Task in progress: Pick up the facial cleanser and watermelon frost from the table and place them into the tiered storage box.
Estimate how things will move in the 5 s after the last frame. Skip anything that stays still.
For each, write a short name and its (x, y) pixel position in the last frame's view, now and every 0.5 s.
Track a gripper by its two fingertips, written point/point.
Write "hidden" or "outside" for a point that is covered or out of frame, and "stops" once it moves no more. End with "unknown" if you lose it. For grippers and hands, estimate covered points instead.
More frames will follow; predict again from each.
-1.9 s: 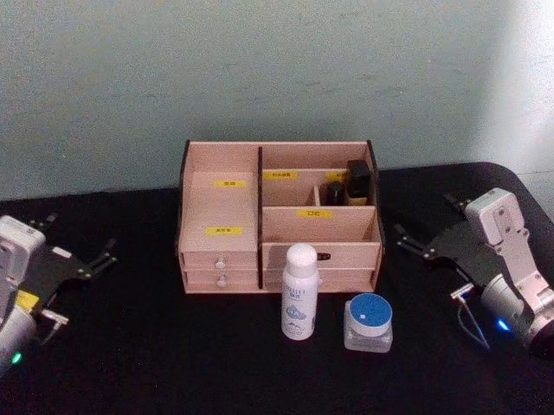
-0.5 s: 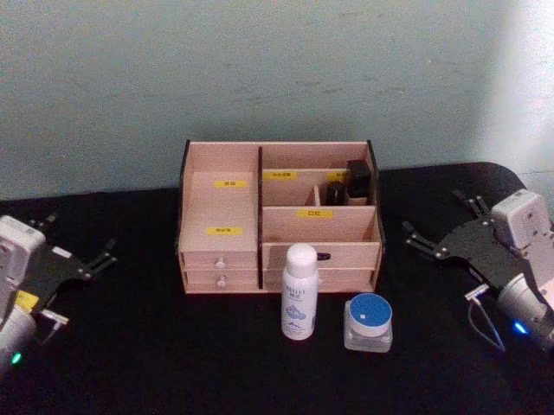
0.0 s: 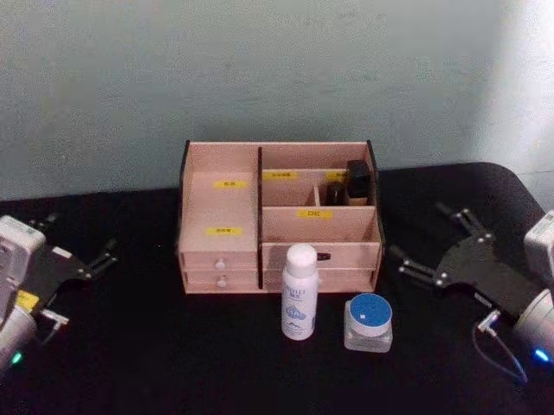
white spray bottle: (299, 292) (299, 292) (299, 292) (299, 292) (299, 292) (299, 292) (299, 292) (301, 279) (303, 262) (304, 245) (305, 178)
robot's right gripper: (394, 251)/(437, 211) (351, 295)/(385, 249) (319, 316)/(348, 270) (294, 310)/(323, 267) (281, 298)/(312, 258) (280, 297)/(311, 257) (281, 296)/(310, 257) (285, 288)/(304, 264) (286, 288)/(304, 263) (292, 252)/(310, 228) (292, 166)/(315, 146)

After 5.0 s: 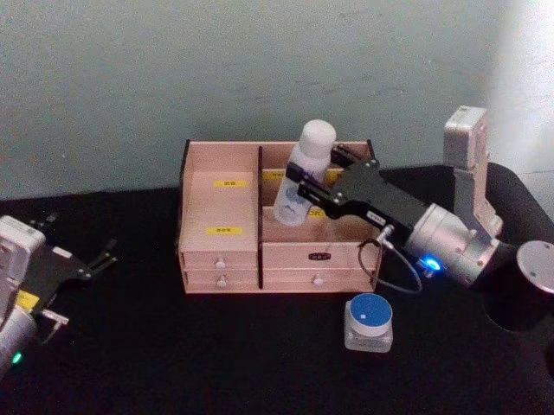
white spray bottle: (305, 173) (300, 159) (297, 157) (297, 167) (299, 174) (297, 178) stops
robot's right gripper: (292, 164)/(315, 143) (285, 145)/(309, 126) (281, 150)/(305, 133) (283, 158)/(306, 142) (284, 169)/(307, 153) (284, 169)/(307, 153) (278, 173)/(313, 149) (278, 172)/(317, 145) (300, 174)/(340, 142) (335, 231)/(373, 190) (355, 296)/(388, 253)

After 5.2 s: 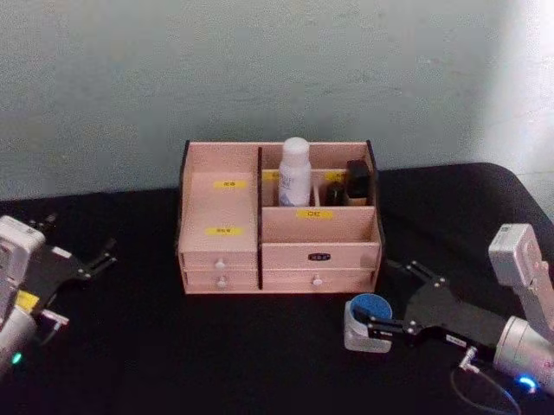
clear jar with blue lid: (369, 323) (369, 323) (369, 323) (369, 323) (369, 323) (369, 323) (369, 323) (367, 323) (367, 323) (364, 325) (346, 311)
robot's right gripper: (358, 309)/(389, 267) (359, 326)/(389, 284) (361, 327)/(391, 288) (360, 332)/(390, 293) (358, 333)/(387, 294) (357, 334)/(386, 295) (357, 333)/(387, 295) (361, 327)/(382, 300) (361, 327)/(382, 300) (357, 330)/(377, 300) (345, 318)/(363, 286)

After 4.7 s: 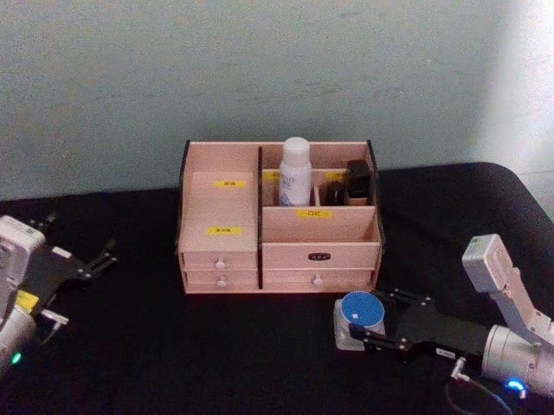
clear jar with blue lid: (359, 322) (338, 304) (306, 271) (275, 243) (243, 215) (228, 204) (225, 202) (224, 202) (222, 203) stops
robot's right gripper: (354, 326)/(373, 297) (333, 310)/(351, 277) (303, 279)/(320, 244) (264, 249)/(281, 213) (234, 220)/(253, 188) (219, 207)/(239, 178) (217, 206)/(238, 179) (218, 202)/(240, 177) (218, 203)/(239, 177) (215, 207)/(243, 174) (214, 208)/(244, 171)

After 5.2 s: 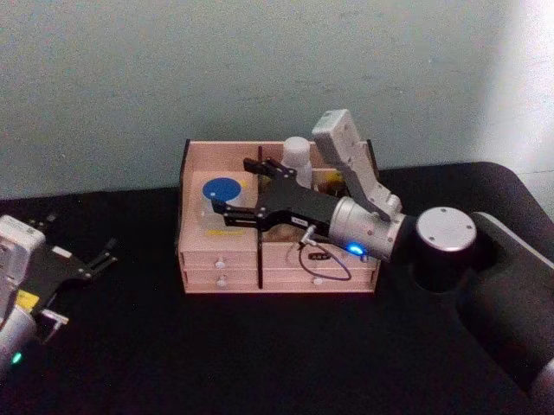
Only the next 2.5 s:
robot's right gripper: (217, 202)/(247, 163) (250, 249)/(278, 201) (359, 214)/(399, 182) (431, 181)/(484, 161) (415, 224)/(463, 203) (415, 223)/(462, 201)

